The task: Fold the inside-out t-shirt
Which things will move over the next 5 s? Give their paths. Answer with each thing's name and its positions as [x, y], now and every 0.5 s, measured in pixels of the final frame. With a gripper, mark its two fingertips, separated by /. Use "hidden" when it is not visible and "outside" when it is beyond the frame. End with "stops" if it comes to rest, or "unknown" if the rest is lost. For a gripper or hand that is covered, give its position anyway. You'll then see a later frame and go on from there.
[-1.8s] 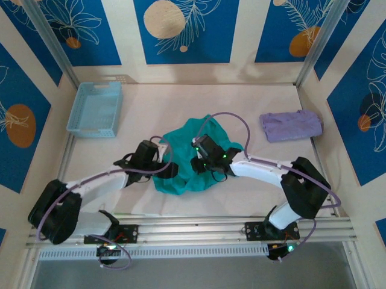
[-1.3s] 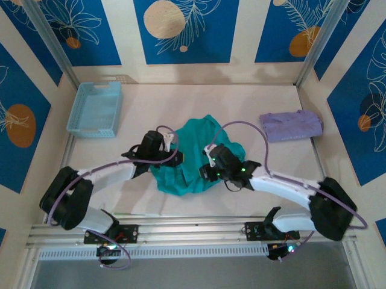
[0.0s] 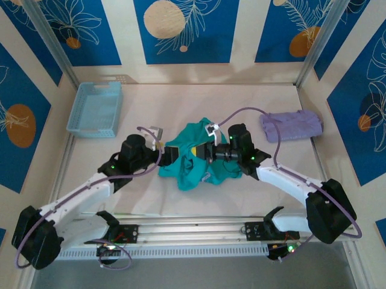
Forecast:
robot's left gripper: [162, 144]/[177, 148] [161, 146]/[176, 149] [173, 149]/[185, 151] [188, 147]/[188, 147] [176, 142]/[176, 142] [182, 144]/[182, 144] [183, 144]/[183, 144] [177, 142]/[177, 142] [163, 137]/[173, 139] [175, 144]/[180, 146] [182, 146]/[185, 148]
robot's right gripper: [192, 149]/[192, 149] [193, 138]/[194, 138] [191, 139]/[191, 139] [195, 138]/[195, 138] [203, 138]/[203, 138] [199, 143]/[202, 141] [193, 157]/[203, 148] [195, 151]/[195, 151] [190, 150]/[190, 150] stops

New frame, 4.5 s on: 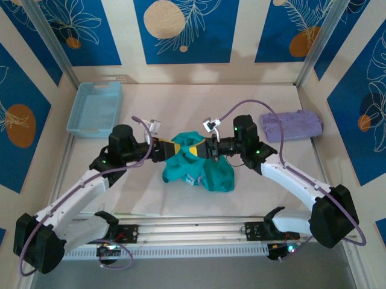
robot's left gripper: [174, 144]/[179, 146] [182, 146]/[185, 148] [185, 146]/[185, 146] [185, 138]/[185, 138] [184, 138]/[184, 138] [174, 138]/[182, 143] [188, 149]/[189, 149] [188, 149]/[188, 149] [187, 147]/[187, 147] [188, 148]/[188, 148] [190, 148]/[190, 148]
robot's right gripper: [190, 149]/[190, 149] [190, 149]/[190, 149] [192, 147]/[194, 146] [194, 152]/[203, 143] [187, 153]/[187, 153] [193, 149]/[193, 149] [196, 149]/[196, 149] [202, 151]/[204, 148] [203, 158]/[208, 150] [196, 145]/[198, 143] [206, 145]/[212, 139]

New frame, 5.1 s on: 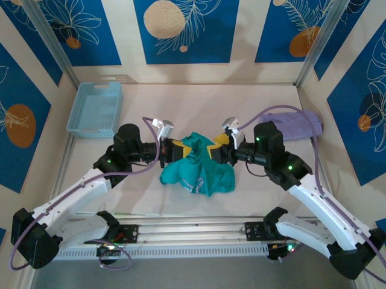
robot's right gripper: [208, 148]/[214, 140] [194, 154]/[196, 149] [192, 152]/[192, 152] [195, 151]/[195, 151] [196, 147]/[196, 147] [202, 143]/[202, 143] [202, 147]/[204, 144] [201, 144]/[204, 140] [198, 143]/[200, 140] [202, 140]/[202, 140] [202, 141]/[202, 141]

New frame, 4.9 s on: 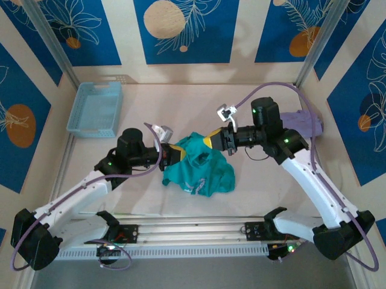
robot's left gripper: [185, 152]/[185, 152] [170, 141]/[178, 146] [190, 149]/[196, 154] [194, 148]/[194, 148] [190, 150]/[190, 150] [184, 147]/[184, 147] stops
robot's right gripper: [204, 140]/[204, 140] [197, 139]/[197, 139] [195, 134]/[195, 134] [195, 135]/[195, 135] [198, 134]/[200, 134] [201, 151]/[203, 147] [192, 152]/[194, 147] [189, 150]/[189, 149] [194, 152]/[194, 152] [191, 161]/[192, 158] [201, 137]/[210, 137]

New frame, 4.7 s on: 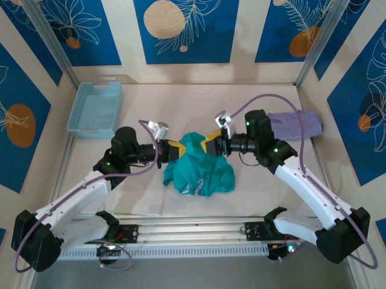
robot's left gripper: [185, 148]/[185, 148] [185, 148]/[185, 148] [183, 148]/[183, 148] [179, 152]/[179, 152] [166, 147]/[174, 152] [181, 141]/[193, 151] [179, 141]/[189, 148] [176, 144]/[182, 148] [182, 153]/[185, 156] [177, 153]/[177, 153] [170, 150]/[170, 150]
robot's right gripper: [202, 144]/[206, 139] [196, 139]/[204, 139] [197, 140]/[197, 140] [206, 132]/[206, 132] [204, 135]/[204, 135] [201, 136]/[201, 136] [201, 137]/[201, 137] [203, 137]/[203, 137] [204, 136]/[204, 136] [208, 141]/[211, 140] [198, 152]/[206, 146]

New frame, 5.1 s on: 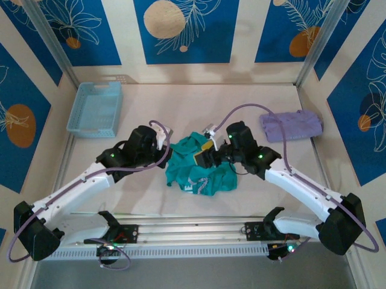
teal t-shirt: [200, 166] [200, 165] [201, 164] [201, 163] [201, 163] [201, 163] [201, 163] [200, 164] [199, 164] [197, 162] [196, 159]
robot's left gripper: [170, 150]/[170, 150] [170, 150]/[170, 150] [175, 146]/[180, 149] [168, 143]/[175, 153] [171, 138]/[177, 151] [176, 135]/[181, 145] [181, 142]/[182, 144] [176, 143]/[176, 143] [169, 135]/[169, 135] [156, 130]/[156, 130] [154, 130]/[154, 130]
robot's right gripper: [194, 156]/[202, 148] [196, 153]/[196, 153] [209, 140]/[209, 140] [210, 133]/[210, 133] [209, 133]/[209, 133] [209, 133]/[209, 133] [210, 132]/[210, 132] [212, 131]/[212, 131] [214, 135]/[221, 131] [217, 149]/[228, 148] [218, 146]/[218, 146]

